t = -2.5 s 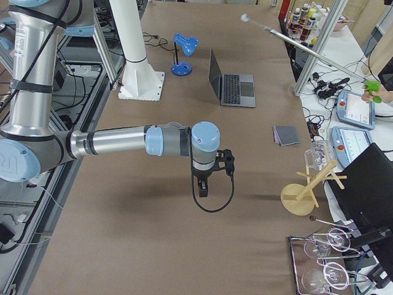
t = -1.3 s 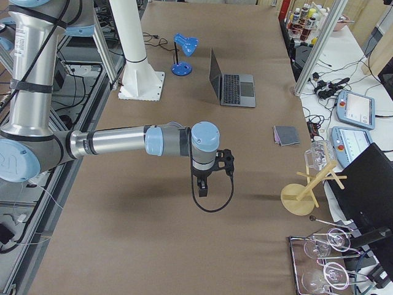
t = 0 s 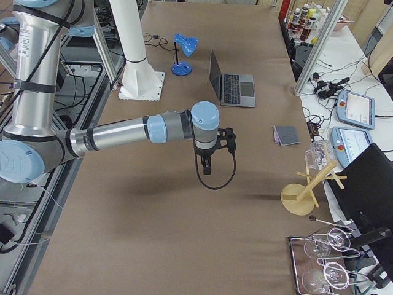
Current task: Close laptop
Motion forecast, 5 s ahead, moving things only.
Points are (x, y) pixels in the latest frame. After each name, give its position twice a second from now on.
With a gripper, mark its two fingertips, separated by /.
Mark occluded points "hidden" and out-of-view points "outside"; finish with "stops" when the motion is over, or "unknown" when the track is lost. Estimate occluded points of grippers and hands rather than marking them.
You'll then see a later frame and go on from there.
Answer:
robot's left gripper: outside/(215, 1) (215, 8)/(215, 10) (209, 30)/(209, 30) (201, 43)/(201, 43) (202, 50)/(202, 50) (205, 54)/(205, 54) (207, 54)/(207, 54) (214, 53)/(214, 53) (223, 51)/(223, 51) (231, 53)/(231, 53) (238, 56)/(238, 56)
robot's right gripper: (203, 151)/(206, 170) (202, 114)/(203, 126) (193, 95)/(193, 95) (188, 82)/(188, 82) (191, 76)/(191, 76) (200, 74)/(200, 74) (206, 76)/(206, 76) (208, 75)/(208, 75) (216, 73)/(216, 73) (230, 74)/(230, 74) (237, 78)/(237, 78)

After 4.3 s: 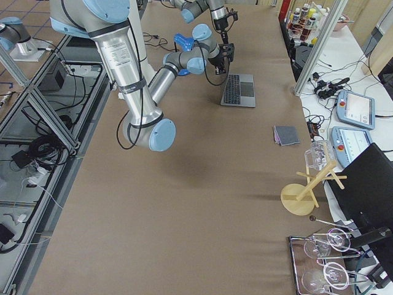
robot's left gripper: (228, 52)/(228, 52) (235, 54)/(235, 54) (242, 58)/(242, 58) (247, 64)/(247, 64) (249, 68)/(249, 68) (250, 72)/(250, 72) (250, 74)/(250, 74) (251, 70)/(251, 70) (246, 45)/(246, 45) (235, 16)/(234, 18) outside
robot's right gripper: (225, 73)/(225, 73) (235, 77)/(235, 77) (243, 80)/(243, 80) (248, 83)/(248, 83) (251, 89)/(251, 89) (250, 95)/(250, 95) (250, 95)/(250, 95) (252, 92)/(252, 92) (250, 102)/(250, 102) (234, 138)/(234, 143) (217, 164)/(222, 183)

